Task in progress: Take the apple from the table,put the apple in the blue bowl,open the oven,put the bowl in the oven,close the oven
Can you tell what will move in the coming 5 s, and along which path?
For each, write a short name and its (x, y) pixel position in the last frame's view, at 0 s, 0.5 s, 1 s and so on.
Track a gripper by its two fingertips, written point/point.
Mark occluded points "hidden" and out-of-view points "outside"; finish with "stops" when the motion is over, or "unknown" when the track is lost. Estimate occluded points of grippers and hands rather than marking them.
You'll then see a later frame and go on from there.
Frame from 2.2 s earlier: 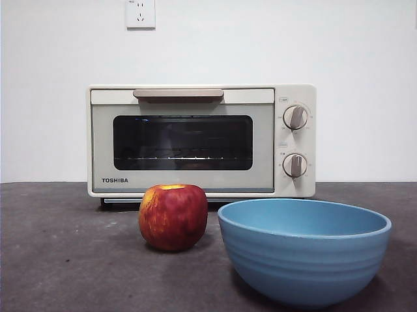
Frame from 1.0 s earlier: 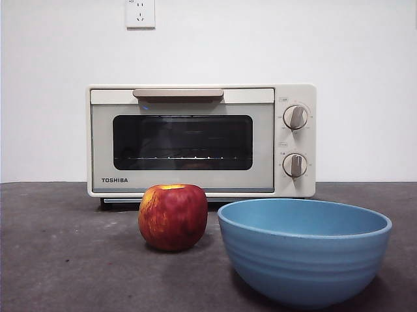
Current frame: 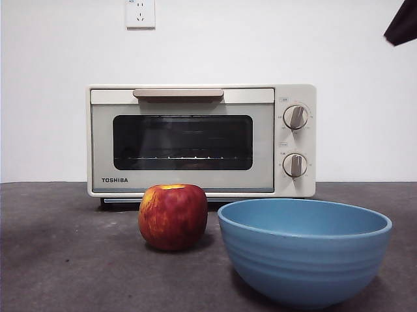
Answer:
red apple: (173, 218) (173, 218) (173, 218) (173, 218) (173, 218) (173, 218) (200, 137) (247, 129) (285, 200) (294, 233) (297, 239)
right gripper: (385, 36)/(392, 44) (356, 18)/(391, 63) (264, 44)/(315, 89) (168, 117)/(228, 139) (139, 195)/(200, 197) (141, 223)/(201, 213) (167, 141)/(227, 141) (212, 133)/(276, 128) (248, 208)/(319, 191) (254, 236)/(326, 219) (258, 139)/(317, 141)

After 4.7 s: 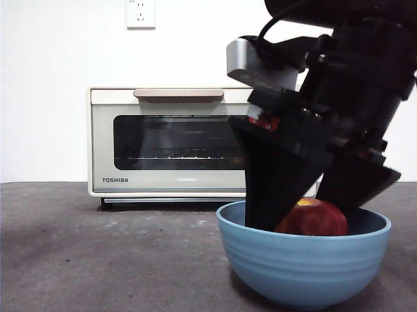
red apple: (297, 239) (297, 239) (297, 239) (297, 239) (297, 239) (297, 239) (297, 239) (297, 239) (297, 239) (289, 224) (257, 182)
blue bowl: (304, 252) (304, 252) (304, 252) (304, 252) (304, 252) (304, 252) (304, 252) (304, 252) (304, 252) (296, 238) (263, 197)
oven door with glass window: (182, 140) (182, 140) (182, 140) (182, 140) (182, 140) (176, 151) (168, 206) stops
left gripper: outside (34, 43)/(38, 39) (114, 59)/(117, 56) (156, 79)/(159, 76) (170, 90)/(174, 87) (167, 125)/(172, 122) (171, 114)/(176, 110) (78, 28)/(82, 26) (21, 41)/(25, 36) (20, 39)/(25, 35) (27, 36)/(32, 31)
right gripper: (255, 237)/(326, 222) (287, 120)/(335, 124) (369, 129)/(391, 131) (399, 131)/(416, 133) (392, 128)/(416, 133) (387, 129)/(416, 135) (385, 130)/(416, 138) (332, 154)/(391, 163) (315, 213)/(352, 218) (336, 217)/(348, 215) (308, 182)/(318, 181)

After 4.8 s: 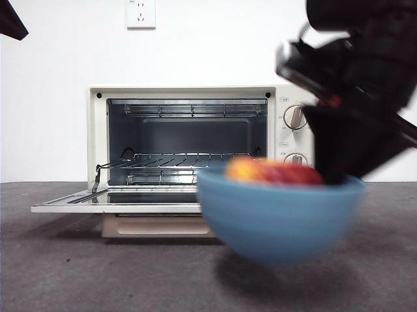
red apple: (274, 196) (228, 159) (185, 122) (202, 127) (206, 133) (207, 137) (207, 137) (207, 137) (207, 137) (207, 137) (209, 133)
blue bowl: (280, 212) (233, 170) (189, 130) (204, 134) (208, 140) (209, 144) (209, 144) (209, 144) (209, 144) (209, 144) (212, 139)
oven door with glass window: (167, 206) (167, 206) (167, 206) (167, 206) (167, 206) (167, 206) (167, 206) (167, 206) (167, 206) (167, 206) (172, 189)
left gripper: (22, 38)/(27, 34) (36, 32)/(41, 26) (50, 25)/(56, 19) (58, 20)/(64, 14) (59, 19)/(65, 13) (60, 19)/(66, 13) (56, 25)/(62, 19) (46, 74)/(50, 70) (39, 151)/(43, 147) (49, 206)/(54, 202) (65, 208)/(70, 203)
right gripper: (328, 193)/(339, 191) (275, 162)/(281, 163) (224, 132)/(227, 137) (236, 136)/(239, 140) (237, 139)/(244, 143) (234, 127)/(247, 133) (245, 98)/(260, 103) (288, 56)/(305, 58) outside (398, 37)/(416, 38) (394, 35)/(413, 37)

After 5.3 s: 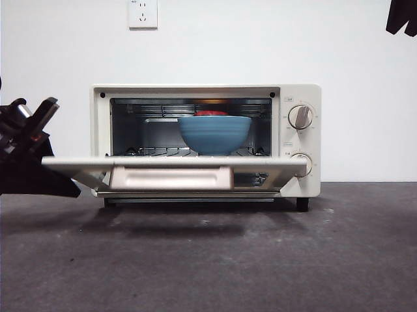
oven door with glass window: (177, 173) (183, 140) stops
left gripper: (77, 196)/(80, 192) (95, 148)/(98, 144) (79, 105)/(81, 101) (49, 52)/(53, 47) (16, 30)/(21, 25) (16, 30)/(21, 25) (16, 30)/(21, 25) outside outside outside outside
right gripper: (390, 33)/(410, 35) (390, 33)/(410, 35) (353, 35)/(371, 40) (292, 40)/(308, 49) (270, 33)/(275, 36) (272, 30)/(277, 34) stops

